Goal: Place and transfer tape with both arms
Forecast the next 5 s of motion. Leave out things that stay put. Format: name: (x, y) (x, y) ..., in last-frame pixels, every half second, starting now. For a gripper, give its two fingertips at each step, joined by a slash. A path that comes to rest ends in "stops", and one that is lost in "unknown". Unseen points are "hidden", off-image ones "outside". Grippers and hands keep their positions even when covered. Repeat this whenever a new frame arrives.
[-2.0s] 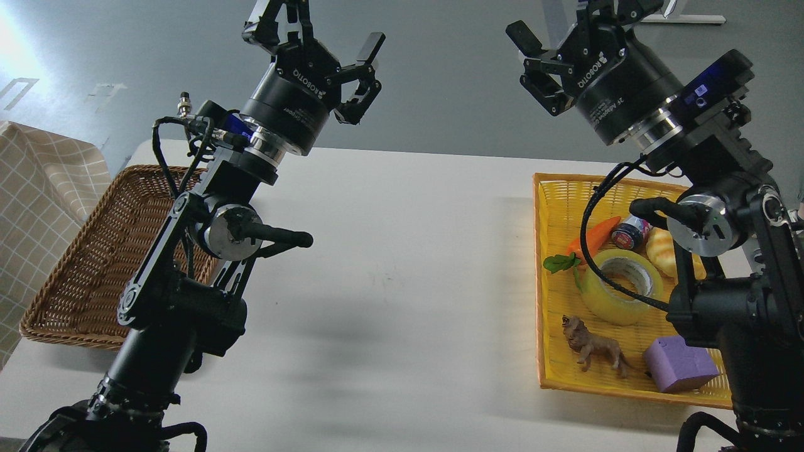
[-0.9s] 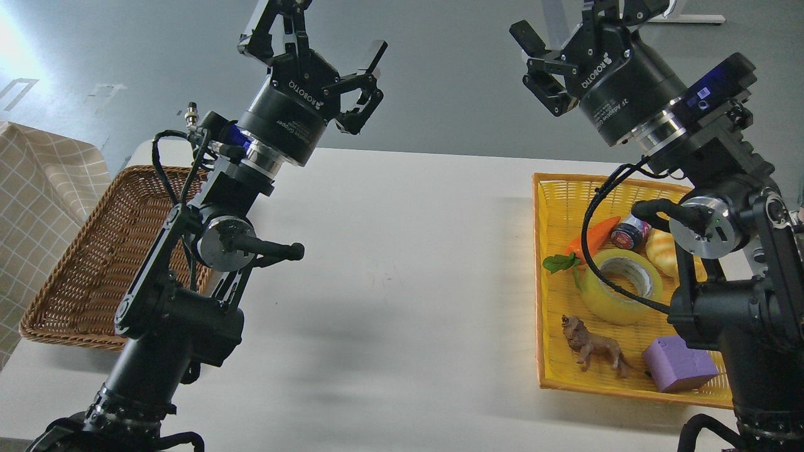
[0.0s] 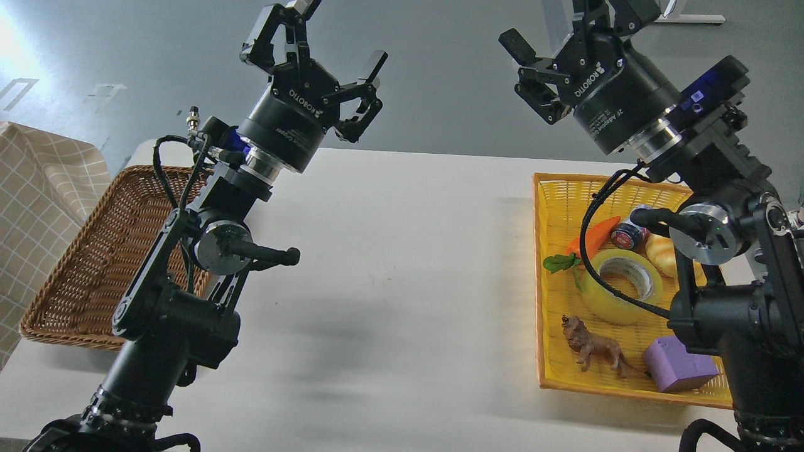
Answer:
robot's left gripper: outside/(376, 49) outside/(369, 50) outside/(368, 47) outside/(368, 41) outside/(368, 38) outside/(363, 45) outside/(360, 48) outside/(347, 49) stops
robot's right gripper: outside/(508, 27) outside/(509, 25) outside/(540, 3) outside/(553, 14) outside/(654, 25) (680, 113)/(728, 131) (657, 239)/(711, 248) (666, 268)/(720, 278) (657, 274)/(703, 283) (634, 274)/(676, 281) (636, 279)/(657, 283)

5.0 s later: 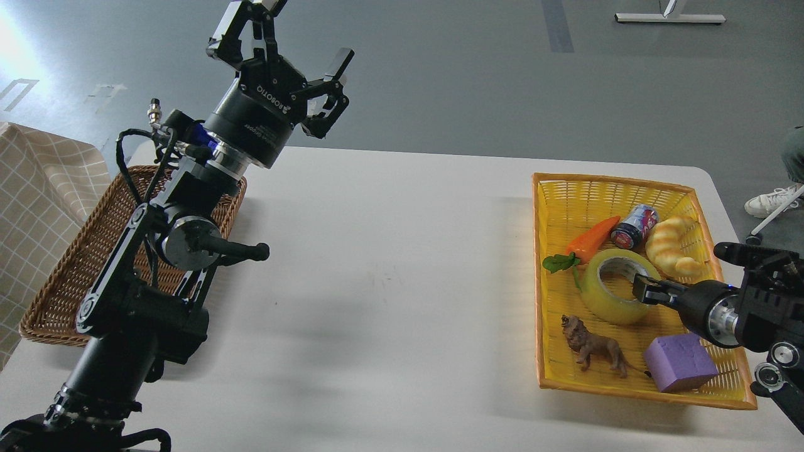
yellow tape roll: (621, 285) (621, 286) (625, 244) (632, 185) (576, 120) (445, 161) (396, 211) (388, 254) (391, 277) (398, 287) (398, 288)
robot's left gripper: outside/(344, 46) outside/(341, 43) outside/(338, 40) outside/(335, 39) outside/(334, 38) outside/(325, 37) outside/(314, 36) outside/(302, 36) outside/(296, 38) stops
robot's right gripper: (636, 279)/(658, 283) (635, 281)/(653, 284) (643, 281)/(643, 281) (665, 229)/(665, 229) (615, 119)/(615, 119) (462, 153)/(462, 153) (415, 204)/(415, 204) (405, 242)/(405, 242) (410, 264)/(410, 264) (402, 277)/(431, 266) (405, 203)/(452, 200)

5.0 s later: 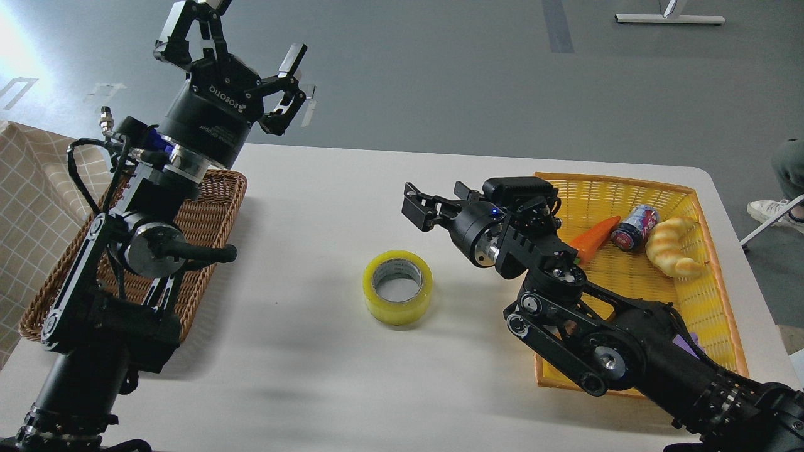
robot's left gripper: outside/(296, 41) outside/(283, 46) (231, 4)/(286, 59) (224, 2)/(286, 54) outside/(268, 30) (329, 44)/(302, 58) (380, 158)/(335, 146) (387, 212)/(343, 199) (382, 235)/(338, 223) (400, 258)/(357, 241) (405, 266)/(362, 247)
robot's right gripper: (406, 200)/(453, 197) (404, 79)/(436, 110) outside/(581, 10) outside/(642, 4) outside/(603, 3) outside outside outside outside/(598, 2) outside/(598, 15) outside/(599, 20)

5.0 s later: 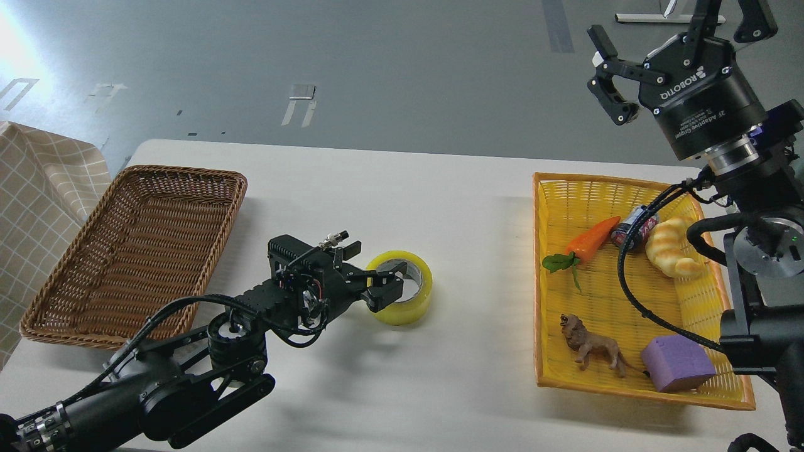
yellow tape roll: (398, 288) (398, 288) (398, 288) (398, 288) (400, 287) (377, 269) (313, 226) (249, 182) (173, 185) (131, 225) (136, 239)
robot's left gripper: (405, 267)/(363, 248) (405, 272)/(364, 253) (404, 278)/(363, 258) (393, 272)/(373, 262) (386, 266)/(381, 264) (390, 258)/(387, 257) (363, 198)/(360, 196) (249, 146)/(245, 143) (148, 159)/(144, 157) (97, 203)/(91, 201) (118, 220)/(108, 216)
robot's right gripper: outside/(599, 21) outside/(601, 40) outside/(610, 35) outside/(612, 33) outside/(613, 34) outside/(613, 36) outside/(612, 38) outside/(606, 42) outside/(603, 53) (677, 9)/(601, 69) (670, 26)/(598, 84)

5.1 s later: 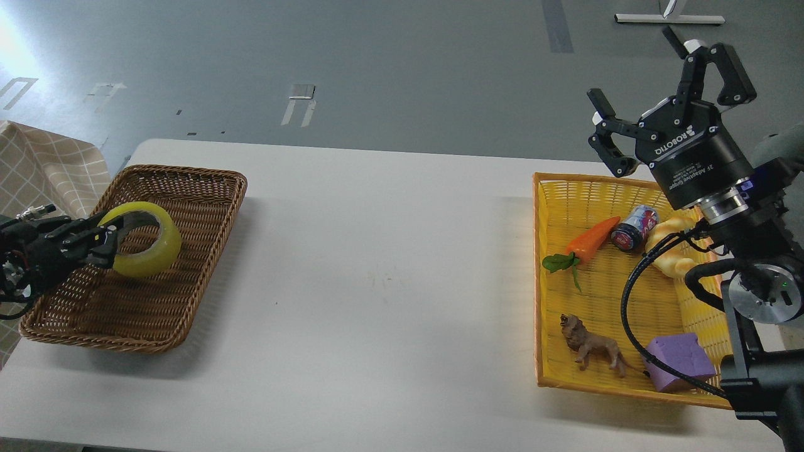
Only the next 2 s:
robot's left gripper: (122, 222)/(104, 216) (148, 227)/(101, 216) (190, 135)/(157, 142) outside/(302, 25) outside
robot's right gripper: (670, 27)/(598, 85) (667, 34)/(597, 92) (667, 36)/(597, 93) outside/(597, 51) outside/(592, 8)

